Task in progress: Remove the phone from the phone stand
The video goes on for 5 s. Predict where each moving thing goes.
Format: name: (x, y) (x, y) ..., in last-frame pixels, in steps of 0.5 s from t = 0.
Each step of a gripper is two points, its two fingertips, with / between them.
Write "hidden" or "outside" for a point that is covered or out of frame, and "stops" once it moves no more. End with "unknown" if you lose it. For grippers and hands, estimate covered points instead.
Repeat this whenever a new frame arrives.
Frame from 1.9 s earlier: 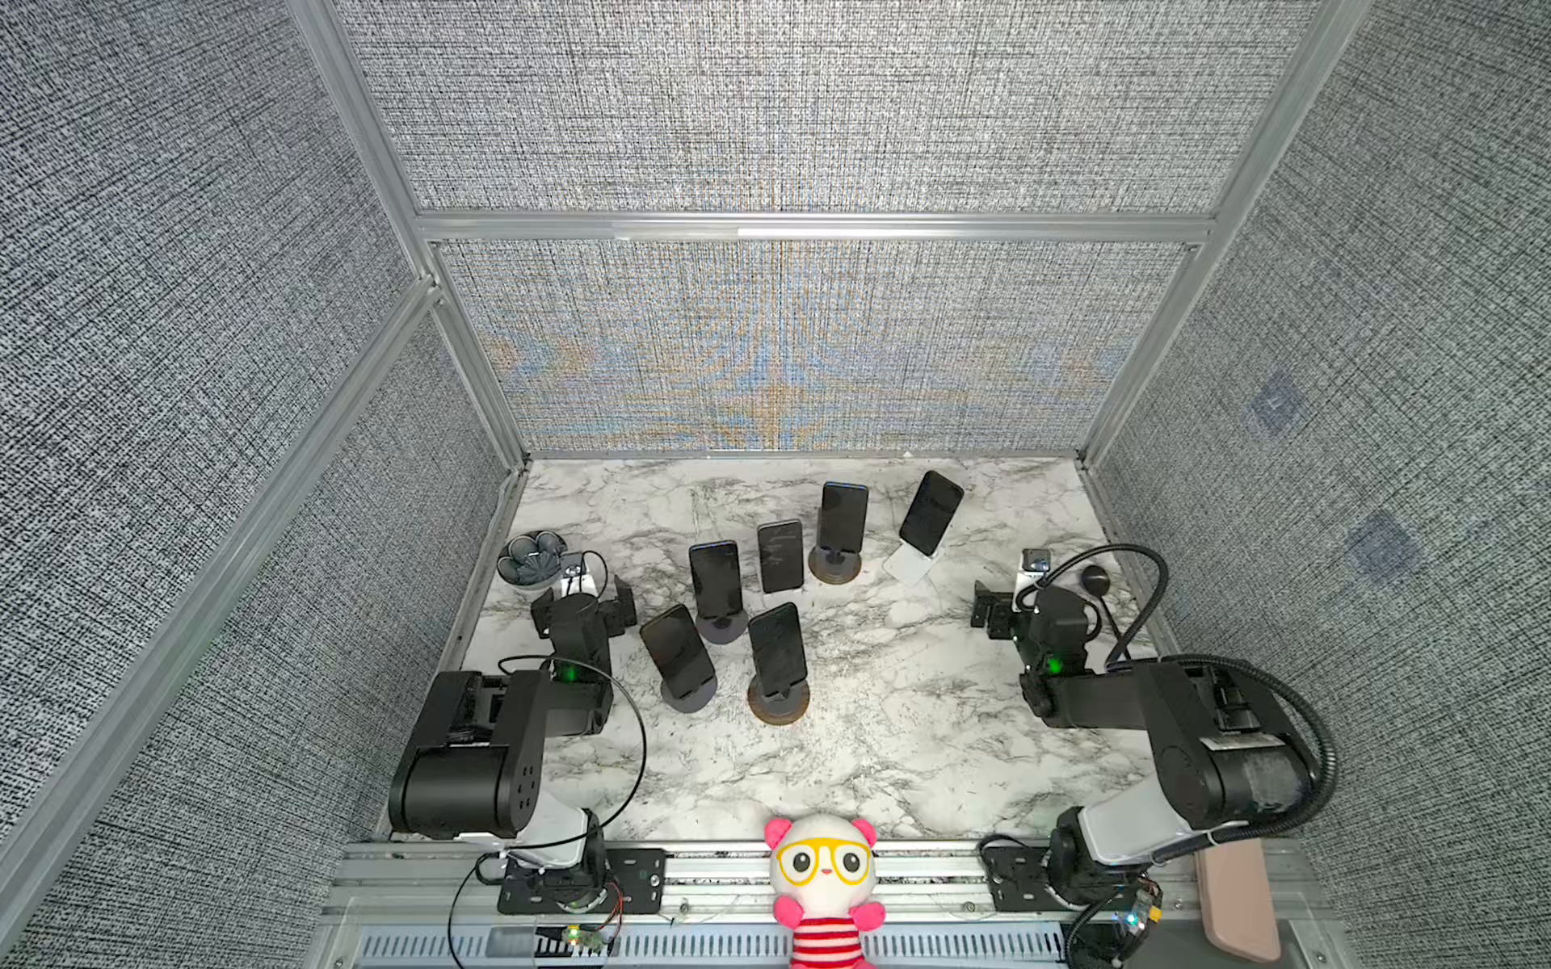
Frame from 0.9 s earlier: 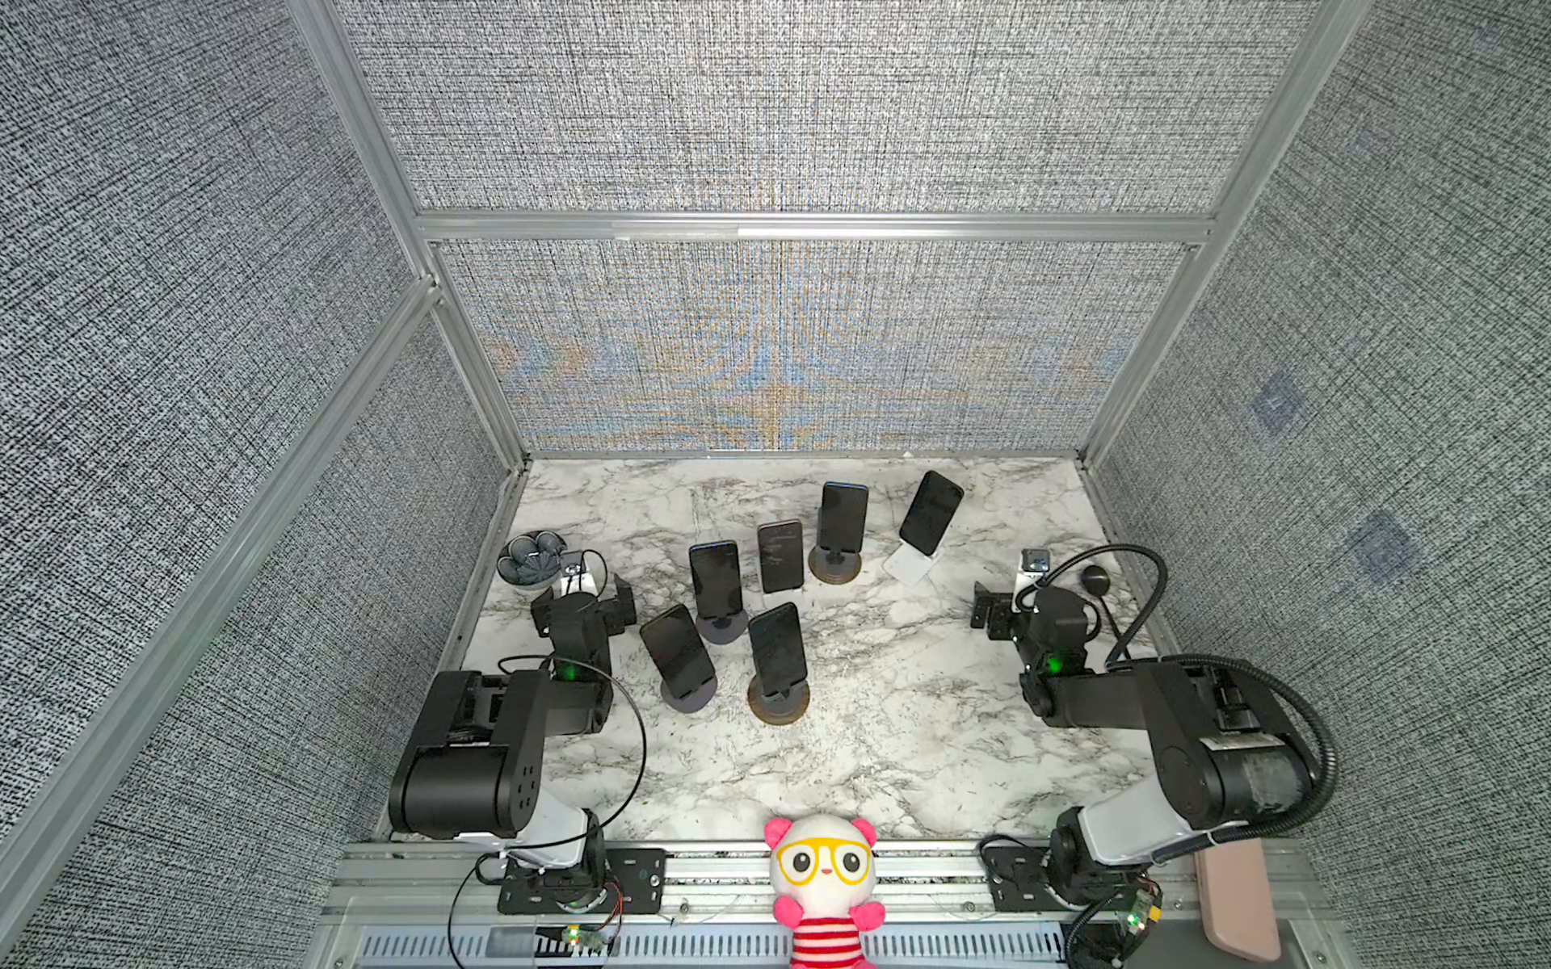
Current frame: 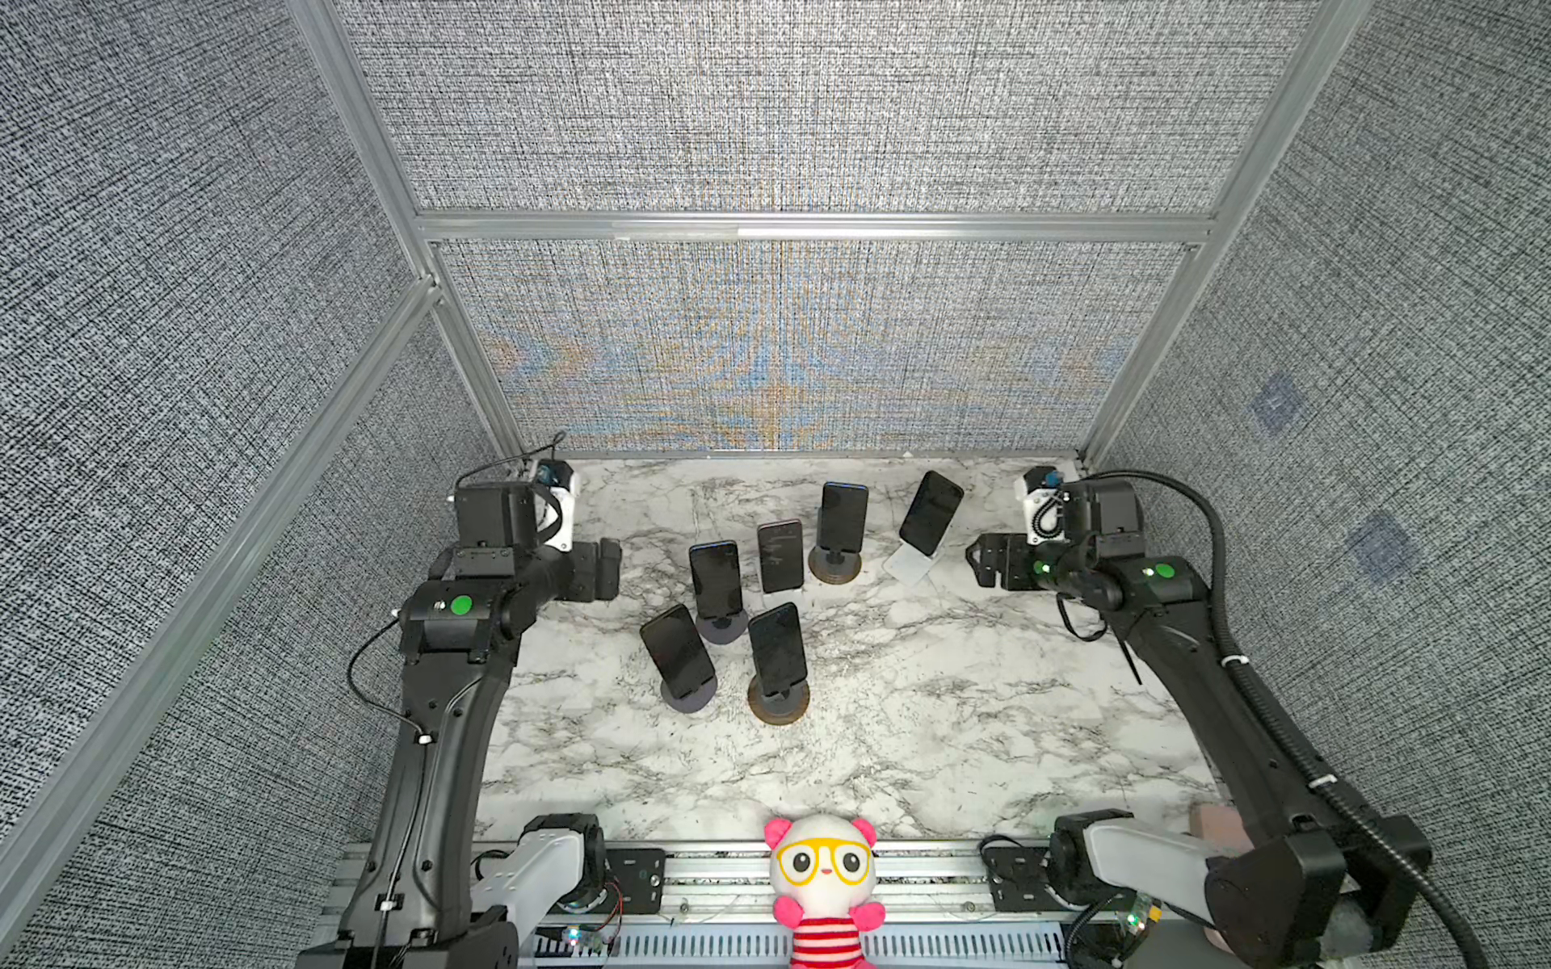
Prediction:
black smartphone: (676, 649) (676, 649) (676, 649) (676, 648) (675, 645) (666, 637) (669, 584) (729, 497) (785, 526) (790, 557) (790, 557)
robot's left gripper: (551, 547)/(618, 553) (627, 608)/(668, 624) (644, 603)/(673, 615) (658, 612)/(673, 619) (665, 620)/(671, 622) (658, 625)/(662, 626) (647, 563)/(651, 564) (693, 481)/(696, 480) (748, 503)/(751, 502) (765, 535)/(768, 534) (769, 535)/(772, 534)
robot's right gripper: (970, 552)/(1028, 553) (935, 578)/(985, 571) (937, 589)/(988, 579) (938, 590)/(990, 580) (937, 592)/(989, 581) (936, 595)/(987, 583) (934, 584)/(983, 571) (920, 582)/(963, 557) (848, 604)/(880, 548) (802, 603)/(826, 537) (786, 602)/(809, 545)

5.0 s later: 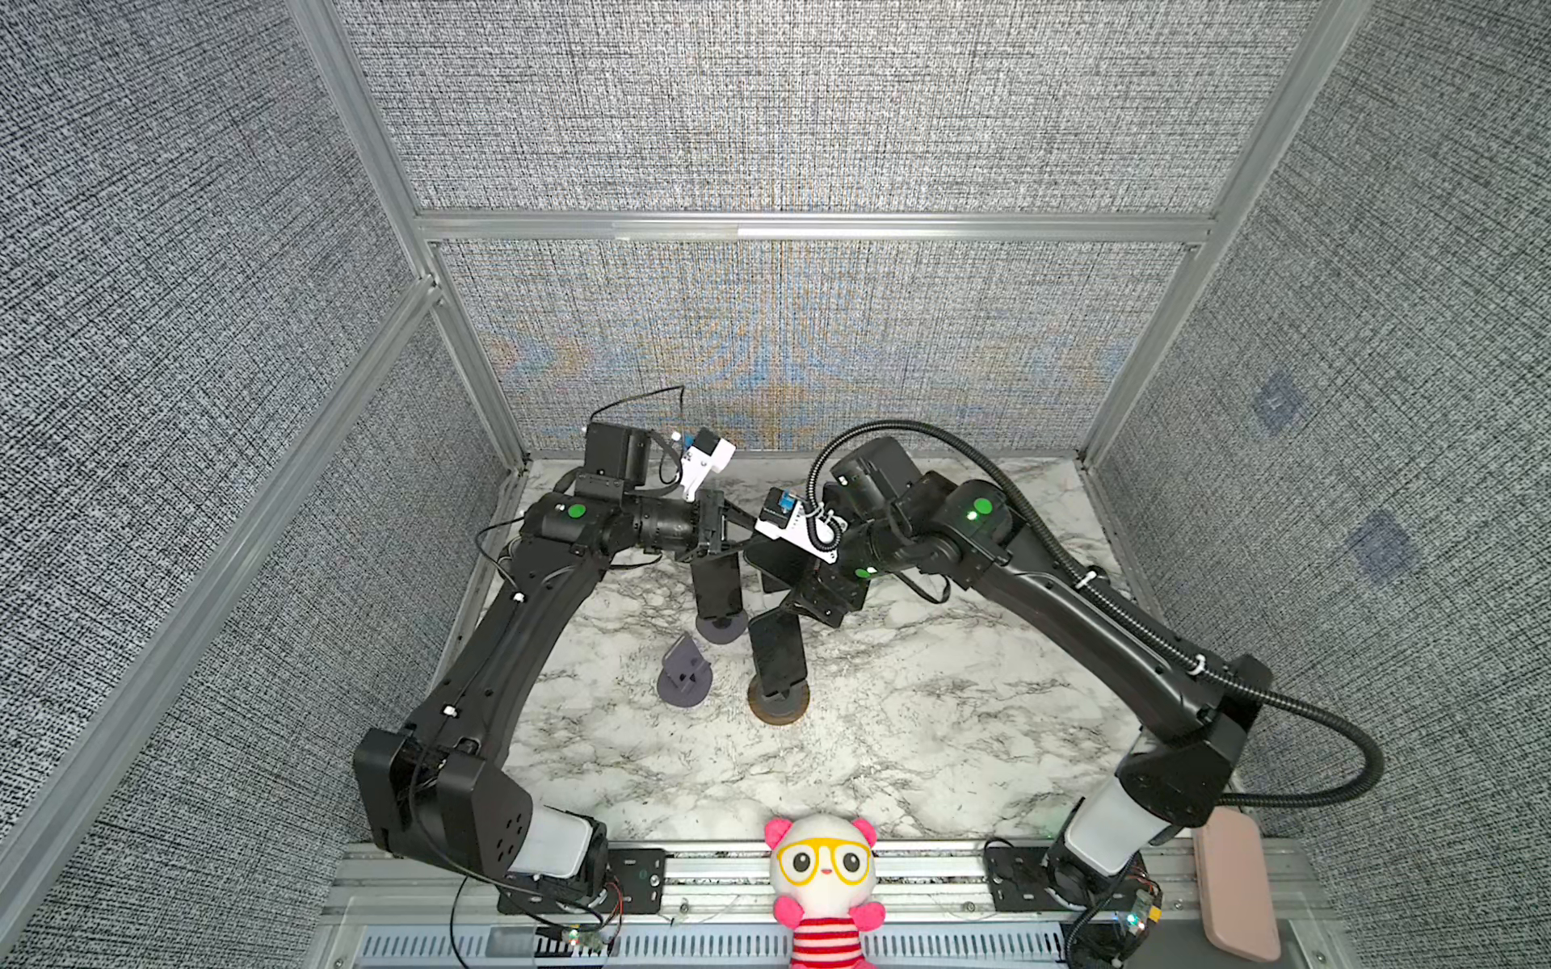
black smartphone: (790, 557) (790, 557) (798, 557) (840, 571) (899, 603) (886, 628) (854, 641) stops
robot's left gripper: (769, 535)/(772, 534) (769, 536)/(771, 535) (773, 529)/(777, 527) (769, 519)/(780, 514) (721, 493)/(737, 491) (690, 515)/(710, 516) (683, 524)/(703, 526) stops
robot's right gripper: (786, 602)/(809, 545) (784, 583)/(800, 549) (789, 579)/(808, 546) (821, 585)/(846, 556) (885, 604)/(922, 593) (864, 621)/(901, 626) (834, 638)/(868, 642) (830, 635)/(864, 637) (826, 634)/(859, 635) stops

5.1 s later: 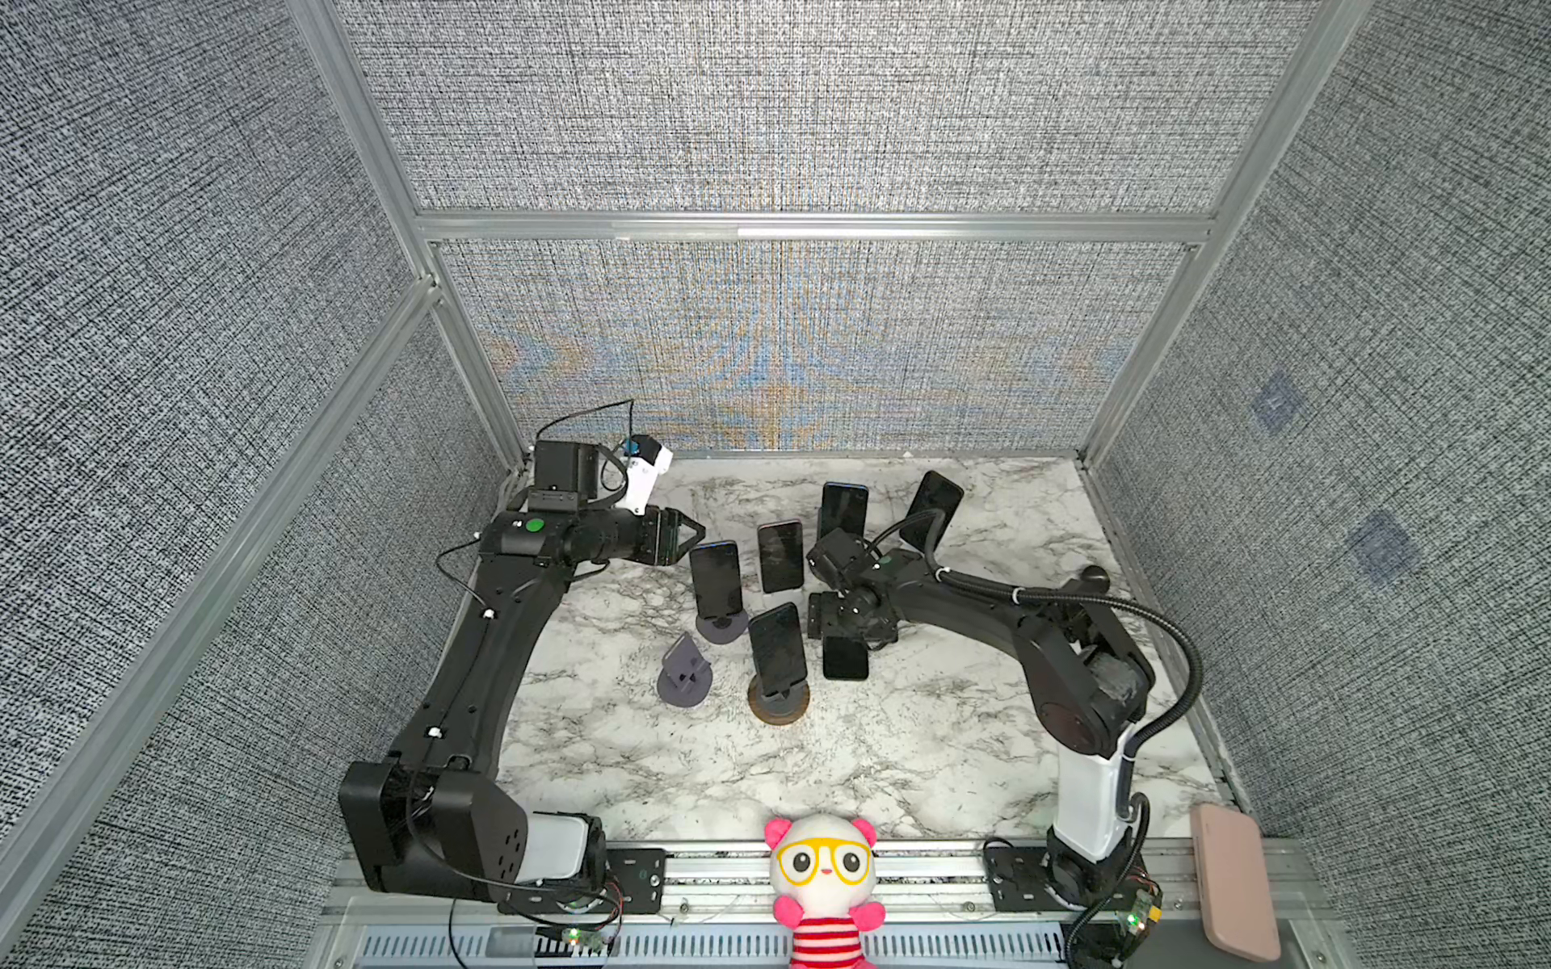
black smartphone: (778, 649) (778, 649) (778, 649) (778, 649) (778, 649) (779, 648) (782, 643) (795, 628) (817, 613) stops
robot's left gripper: (676, 527)/(703, 532) (672, 532)/(708, 541) (722, 581)/(749, 601) (751, 603)/(775, 624) (758, 613)/(779, 631) (767, 615)/(774, 621) (773, 617)/(775, 619) (789, 593)/(791, 595) (812, 576)/(814, 577) stops
robot's right gripper: (818, 626)/(870, 629) (836, 628)/(894, 627) (872, 609)/(933, 606) (897, 615)/(955, 615) (900, 621)/(958, 622) (895, 621)/(952, 620) (893, 622)/(951, 620) (861, 615)/(915, 599) (823, 630)/(873, 596) (799, 626)/(852, 588) (796, 622)/(840, 591)

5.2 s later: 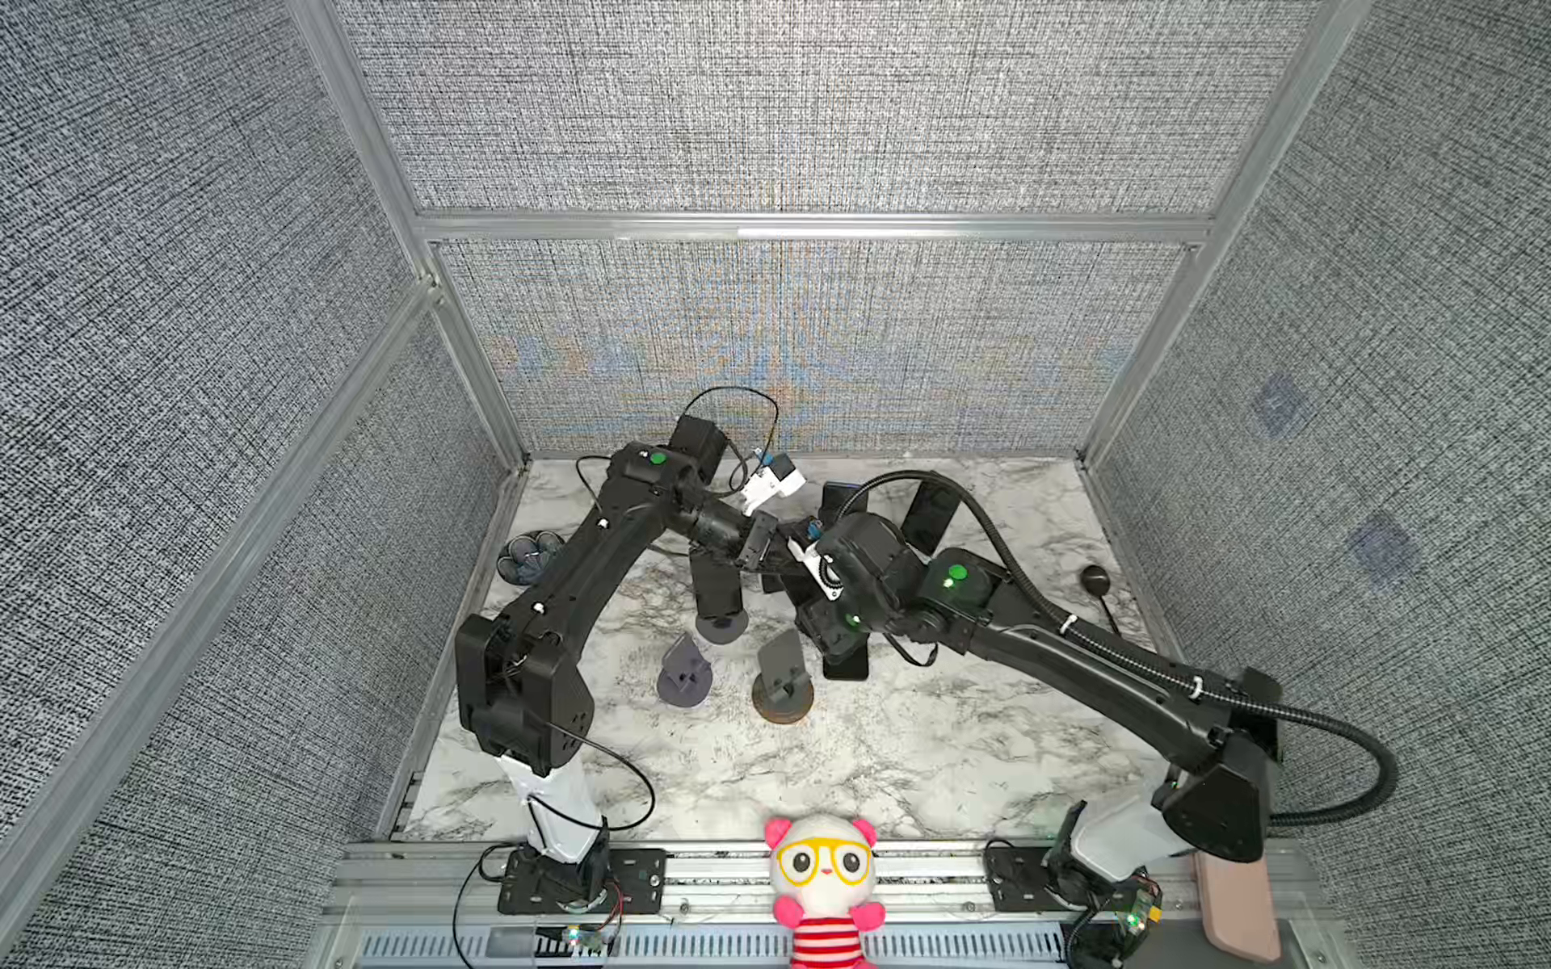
black smartphone: (817, 603) (832, 607) (877, 619) (928, 632) (907, 638) (903, 641) stops
robot's left gripper: (803, 569)/(805, 570) (805, 568)/(809, 569) (786, 555)/(806, 560) (730, 518)/(758, 524) (705, 523)/(736, 529) stops
robot's right gripper: (803, 618)/(838, 594) (805, 617)/(839, 594) (861, 610)/(901, 599) (904, 637)/(945, 635) (882, 642)/(921, 641) (877, 643)/(914, 643) (878, 646)/(917, 646) (876, 643)/(921, 643) (929, 667)/(953, 667) (929, 656)/(936, 656) (917, 647)/(924, 648)

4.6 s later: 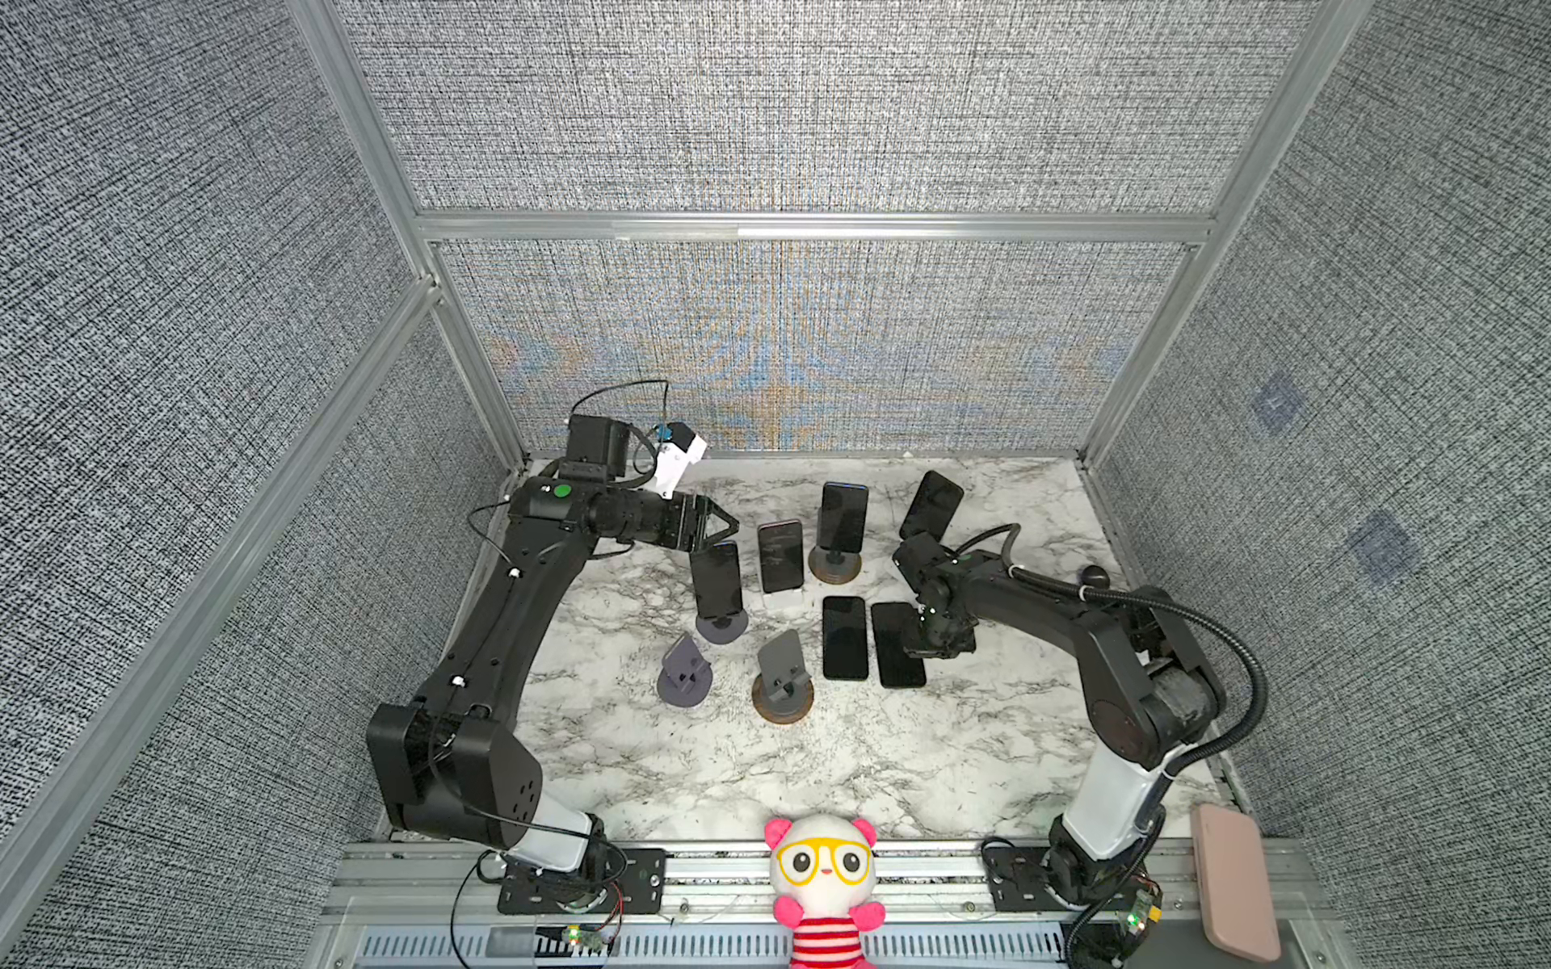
black smartphone: (717, 579) (717, 579) (717, 579) (717, 579) (717, 579) (717, 579) (717, 579) (719, 575) (729, 560) (774, 570) (807, 581)
robot's left gripper: (707, 521)/(736, 527) (707, 523)/(736, 528) (707, 523)/(736, 528) (691, 527)/(725, 534) (687, 536)/(721, 547) (694, 542)/(725, 551) (704, 551)/(721, 555) (710, 555)/(715, 557) (710, 551)/(713, 552) (758, 535)/(760, 536) (787, 551)/(788, 553)
robot's right gripper: (925, 652)/(932, 652) (916, 646)/(922, 647) (909, 636)/(924, 637) (917, 624)/(955, 626) (924, 614)/(964, 616) (927, 610)/(966, 611) (920, 601)/(957, 602) (920, 601)/(957, 604) (908, 593)/(942, 594) (844, 543)/(857, 533) (820, 575)/(824, 564)

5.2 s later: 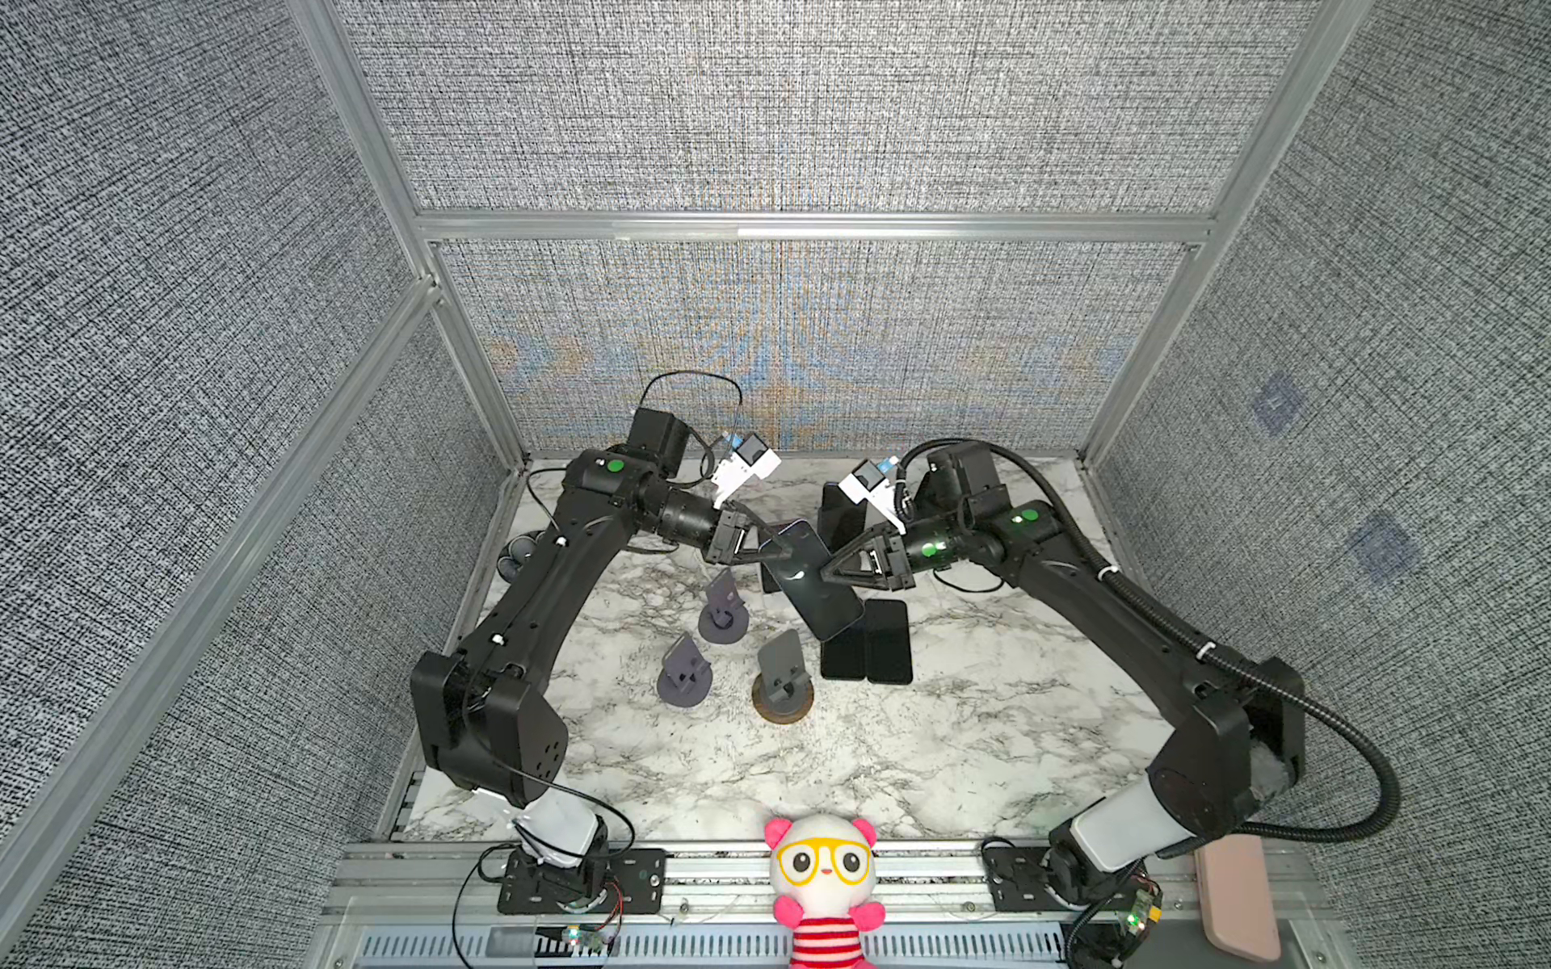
black smartphone: (812, 581) (816, 570) (827, 543) (833, 538) (838, 538) (909, 560) (965, 647) (944, 637) (931, 635) stops
robot's left gripper: (789, 550)/(791, 552) (789, 550)/(798, 558) (803, 534)/(811, 541) (812, 531)/(813, 532) (816, 532)/(817, 532) (799, 521)/(815, 531) (757, 502)/(781, 510) (728, 519)/(753, 521) stops
robot's right gripper: (821, 576)/(822, 572) (837, 557)/(837, 556) (841, 535)/(841, 535) (840, 529)/(840, 529) (838, 539)/(838, 539) (909, 563)/(909, 563) (962, 648)/(962, 648) (942, 637)/(943, 637) (928, 636)/(929, 636) stops

